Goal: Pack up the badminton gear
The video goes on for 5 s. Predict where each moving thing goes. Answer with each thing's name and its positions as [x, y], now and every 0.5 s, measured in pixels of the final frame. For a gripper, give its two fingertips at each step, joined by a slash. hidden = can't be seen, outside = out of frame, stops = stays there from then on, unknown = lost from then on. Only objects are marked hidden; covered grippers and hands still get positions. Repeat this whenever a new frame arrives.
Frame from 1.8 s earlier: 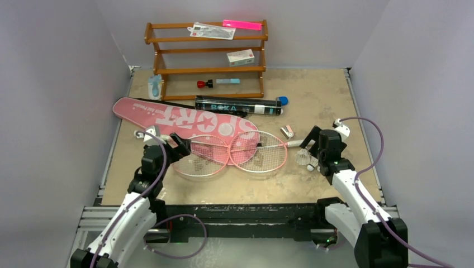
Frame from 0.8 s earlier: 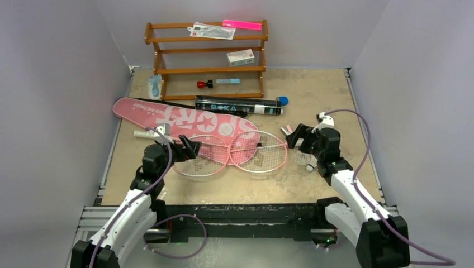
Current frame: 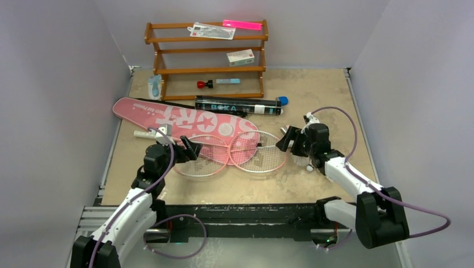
black shuttlecock tube: [238, 105] [238, 105] [238, 105] [238, 105] [238, 105] [238, 105] [238, 104] [237, 103] [242, 100] [247, 98] [248, 98]
pink badminton racket: [221, 147] [221, 147] [221, 147] [206, 141] [200, 139] stops
robot's left gripper: [185, 146]/[201, 144] [184, 148]/[200, 145] [184, 148]/[200, 145] [184, 148]/[200, 145] [186, 148]/[201, 146] [186, 148]/[201, 146] [186, 148]/[202, 146] [186, 148]/[202, 146] [190, 142]/[205, 141] [230, 95]/[242, 112] [250, 86]/[250, 109]
robot's right gripper: [277, 144]/[291, 147] [278, 149]/[289, 153] [278, 152]/[285, 156] [266, 134]/[272, 136] [275, 117]/[289, 123] [275, 105]/[287, 111] [273, 101]/[278, 104] [278, 99]/[278, 99] [286, 82]/[286, 82] [288, 89]/[288, 89] [289, 90]/[289, 90]

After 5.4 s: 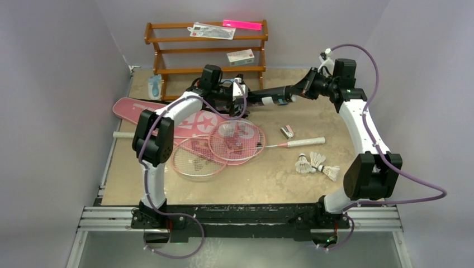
black shuttlecock tube: [248, 98] [248, 98] [247, 92] [245, 106] [242, 136] [239, 165] [237, 169] [237, 153] [240, 154] [236, 164] [233, 174]
pink badminton racket: [200, 139] [200, 139] [200, 139] [200, 139] [200, 139] [200, 139] [199, 135] [198, 127] stops
pink badminton racket: [240, 150] [240, 150] [240, 150] [240, 150] [240, 150] [240, 150] [242, 148] [245, 144] stops
white shuttlecock: [303, 164] [303, 164] [303, 164] [303, 164] [303, 164] [303, 164] [301, 168] [298, 175] stops
white shuttlecock: [316, 162] [316, 162] [316, 162] [316, 162] [316, 162] [316, 162] [314, 167] [311, 175] stops
white shuttlecock: [330, 172] [330, 172] [330, 172] [330, 172] [330, 172] [330, 172] [328, 174] [327, 179] stops
robot's left gripper: [251, 92]/[250, 113] [253, 94]/[254, 109] [252, 92]/[253, 106] [239, 98]/[243, 114] [226, 147]/[230, 161] [239, 173]/[241, 188] [243, 167]/[244, 182] [239, 147]/[239, 161] [241, 147]/[241, 162] [235, 171]/[235, 186] [232, 169]/[234, 184]
robot's right gripper: [288, 90]/[288, 90] [288, 90]/[288, 90] [287, 82]/[295, 85] [297, 92]/[313, 93] [295, 138]/[312, 147] [299, 146]/[316, 156] [300, 143]/[316, 153] [300, 143]/[316, 153] [298, 146]/[312, 154] [289, 158]/[300, 163] [294, 162]/[304, 167]

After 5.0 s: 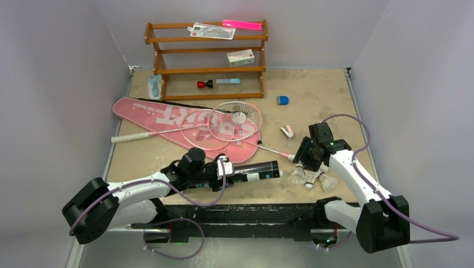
black shuttlecock tube: [233, 175] [231, 174] [231, 173] [230, 172] [230, 172] [230, 172] [230, 172] [231, 172] [233, 168] [236, 162] [238, 162]
white shuttlecock: [298, 175] [295, 175] [292, 175] [290, 175] [289, 175] [289, 175] [289, 173] [289, 165] [298, 141] [297, 130] [290, 129]
robot's left gripper: [232, 169]/[234, 184] [231, 166]/[233, 182] [230, 166]/[233, 182] [230, 166]/[233, 182] [231, 166]/[233, 182] [231, 166]/[233, 182] [231, 167]/[233, 182] [231, 166]/[234, 182] [234, 160]/[237, 177] [236, 157]/[238, 172] [238, 156]/[239, 173]
robot's right gripper: [294, 162]/[304, 167] [288, 165]/[297, 170] [288, 167]/[301, 174] [289, 165]/[295, 169] [290, 151]/[302, 157] [288, 158]/[301, 163] [288, 165]/[298, 170] [287, 162]/[292, 164] [301, 129]/[306, 131] [300, 112]/[305, 112] [290, 116]/[294, 112]

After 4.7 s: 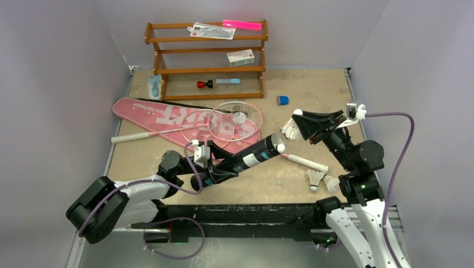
black shuttlecock tube: [237, 162] [238, 162] [238, 163] [229, 156] [222, 156] [219, 158] [220, 160] [219, 158] [212, 150] [211, 151] [215, 153]
white shuttlecock: [293, 127] [288, 131] [285, 132] [287, 136] [277, 162] [274, 174] [273, 176] [273, 176] [273, 176] [273, 175] [275, 156]
robot's left gripper: [237, 157]/[238, 173] [239, 157]/[239, 172] [239, 158]/[239, 173] [228, 148]/[234, 161] [220, 148]/[228, 158] [219, 152]/[227, 162] [220, 153]/[228, 164] [220, 152]/[228, 163] [209, 142]/[220, 152] stops
robot's right gripper: [294, 113]/[298, 111] [288, 119]/[292, 114] [286, 119]/[289, 115] [287, 123]/[292, 123] [276, 155]/[280, 157] [271, 158]/[283, 162] [271, 157]/[285, 159] [269, 161]/[283, 162] [272, 165]/[285, 167] [269, 167]/[280, 169] [272, 165]/[277, 166]

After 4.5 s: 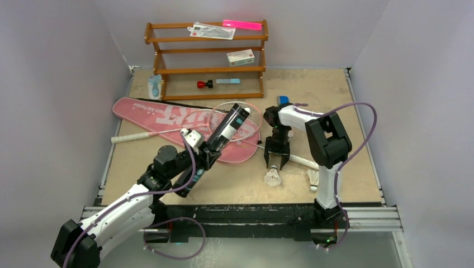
black shuttlecock tube: [211, 150] [215, 153] [218, 156] [222, 159] [224, 160] [226, 160] stops
white shuttlecock: [273, 176] [275, 158] [277, 140] [280, 121] [281, 104] [279, 114] [277, 124] [276, 131] [274, 134] stops
robot's left gripper: [209, 143]/[220, 152] [209, 143]/[220, 153] [212, 145]/[222, 155] [219, 149]/[227, 162] [224, 153]/[229, 168] [226, 152]/[230, 167] [227, 153]/[230, 169] stops
robot's right gripper: [269, 167]/[280, 169] [271, 166]/[277, 167] [276, 125]/[281, 126] [287, 109]/[292, 109] [287, 94]/[292, 93] [290, 110]/[293, 108] [286, 114]/[289, 111] [283, 121]/[285, 118] [280, 123]/[282, 120] stops

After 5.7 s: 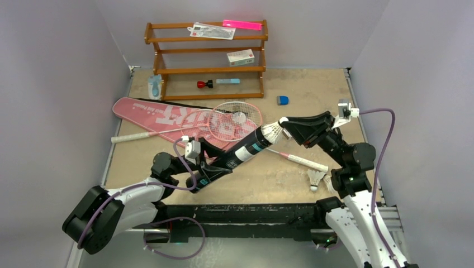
black shuttlecock tube: [228, 160] [228, 160] [229, 160] [230, 161] [229, 161] [229, 161] [230, 161] [231, 161] [235, 159] [239, 158] [242, 157]
white shuttlecock: [273, 131] [273, 130] [278, 123] [285, 121] [287, 139] [283, 153] [280, 154] [280, 152] [285, 150] [290, 147] [294, 146]
robot's left gripper: [231, 154]/[232, 169] [231, 154]/[232, 170] [231, 154]/[232, 170] [230, 155]/[232, 171] [229, 156]/[231, 171] [229, 155]/[232, 171] [230, 156]/[232, 172] [231, 156]/[232, 172] [233, 154]/[236, 169] [241, 150]/[246, 164] [241, 152]/[247, 166]
robot's right gripper: [283, 120]/[285, 117] [283, 116]/[284, 114] [283, 116]/[284, 113] [298, 107]/[302, 106] [287, 129]/[291, 127] [282, 140]/[285, 137] [278, 140]/[281, 137] [275, 140]/[277, 137] [277, 137]/[280, 134] [284, 131]/[289, 129] [285, 136]/[290, 135]

